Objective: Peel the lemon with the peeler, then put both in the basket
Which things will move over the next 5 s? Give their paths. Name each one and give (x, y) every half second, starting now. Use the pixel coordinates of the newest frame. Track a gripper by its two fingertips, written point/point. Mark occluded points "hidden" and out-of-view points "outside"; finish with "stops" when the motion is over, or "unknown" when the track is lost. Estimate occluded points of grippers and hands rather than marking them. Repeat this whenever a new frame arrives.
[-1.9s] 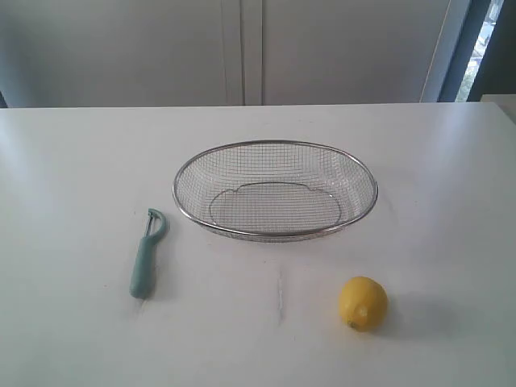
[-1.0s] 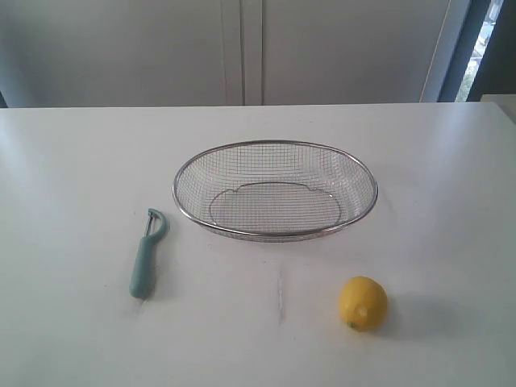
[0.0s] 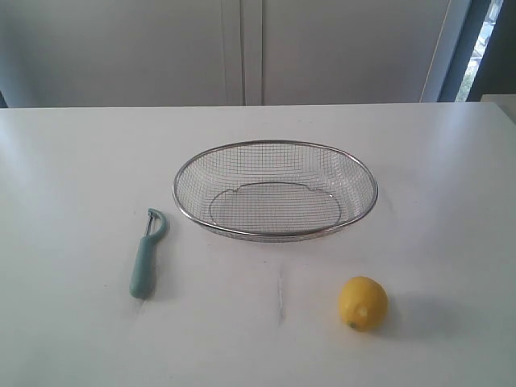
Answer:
robot's right gripper: outside outside outside (398, 141)/(398, 141) (209, 198)/(210, 197) (179, 188)/(179, 188) (125, 235)/(147, 228) (113, 231)/(153, 222) (118, 232)/(157, 225) (126, 254)/(164, 247) (121, 254)/(158, 248)

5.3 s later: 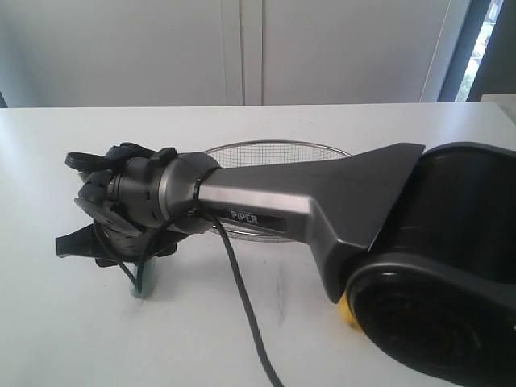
teal peeler: (148, 253) (152, 224) (156, 194) (164, 164) (183, 131) (261, 143) (370, 201) (400, 227) (411, 231) (411, 226) (410, 226)
robot's right gripper: (120, 254)/(157, 248) (125, 269)/(161, 262) (138, 271)/(158, 267) (149, 155)/(172, 149) (154, 122)/(174, 102) (277, 166)/(296, 143) (453, 243)/(476, 224) (432, 274)/(450, 265) (416, 251)/(432, 241) stops

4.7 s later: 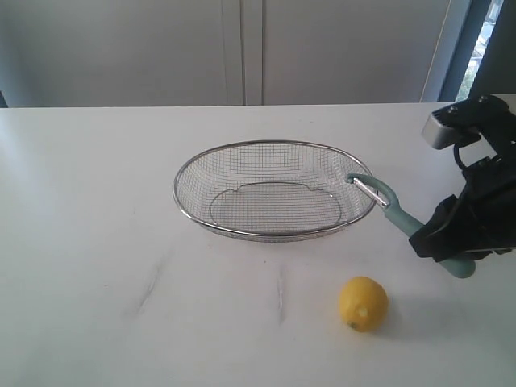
robot's left gripper: outside outside outside outside outside outside outside outside (52, 317)/(55, 319) (132, 292)/(134, 294) (303, 314)/(306, 316)

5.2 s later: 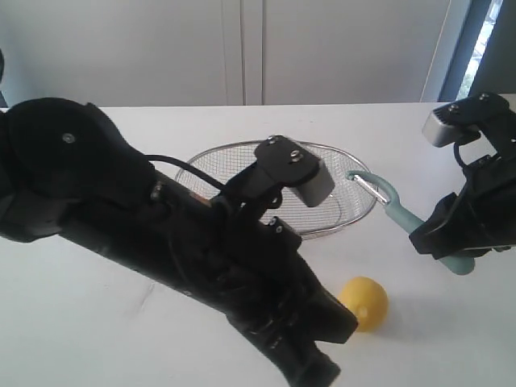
teal peeler: (410, 223) (423, 210) (470, 185) (472, 178) (473, 172) (471, 171) (471, 170) (470, 166) (463, 159) (414, 152) (332, 171)
yellow lemon: (363, 304) (363, 304) (363, 304) (363, 304) (363, 304) (363, 304) (363, 298) (336, 266) (186, 234) (103, 207) (121, 195)
robot's left gripper: (350, 330)/(353, 333) (356, 301)/(360, 303) (374, 277)/(377, 280) (343, 266)/(417, 309) (343, 283)/(411, 325) (340, 295)/(404, 337) (348, 297)/(397, 328) (328, 260)/(372, 307) (171, 221)/(203, 277) (99, 203)/(144, 237) (103, 162)/(151, 198)
robot's right gripper: (415, 246)/(432, 237) (420, 232)/(439, 226) (467, 209)/(490, 204) (473, 198)/(497, 194) (471, 198)/(495, 194) (468, 196)/(492, 193) (467, 196)/(492, 192) (467, 192)/(491, 188) (467, 192)/(491, 188) (414, 174)/(435, 176) (319, 194)/(335, 196)

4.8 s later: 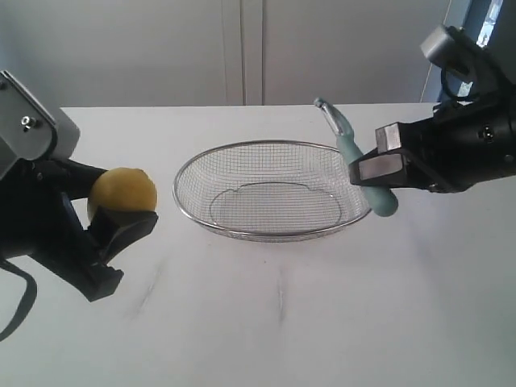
teal peeler: (357, 159) (293, 188) (229, 218) (177, 240) (171, 231) (169, 236) (175, 230) (178, 208) (181, 186) (196, 161) (235, 193)
yellow lemon: (122, 199) (119, 188) (117, 177) (115, 168) (115, 171) (122, 180) (120, 186) stops
robot's left gripper: (109, 183)/(155, 219) (102, 158)/(150, 194) (102, 154)/(151, 190) (102, 154)/(151, 191) (102, 157)/(150, 194) (108, 165)/(155, 203) (107, 170)/(153, 210) stops
robot's right gripper: (349, 176)/(365, 179) (271, 232)/(287, 232) (199, 257)/(218, 258) (167, 257)/(187, 261) (160, 249)/(180, 256) (158, 251)/(177, 257) (166, 249)/(185, 252) (170, 234)/(190, 237) (173, 213)/(193, 216) (191, 190)/(214, 190) (234, 224)/(255, 216)

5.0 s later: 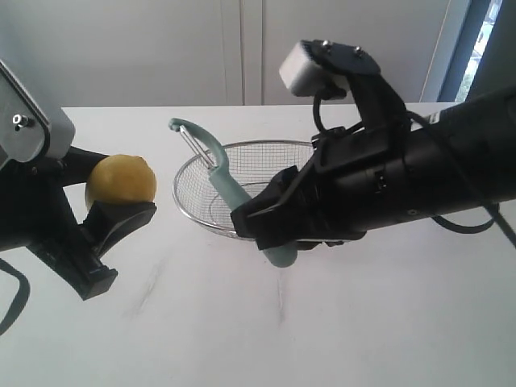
teal peeler: (235, 193) (236, 244) (208, 272) (196, 265) (193, 244) (191, 234) (191, 213) (196, 162) (280, 200) (181, 247) (178, 244)
robot's right gripper: (234, 224)/(255, 216) (231, 267)/(251, 261) (204, 294)/(224, 289) (192, 288)/(212, 284) (186, 266)/(208, 262) (185, 258)/(207, 255) (186, 242)/(208, 239) (193, 195)/(217, 190) (274, 226)/(296, 220) (174, 271)/(195, 269) (170, 268)/(191, 267)

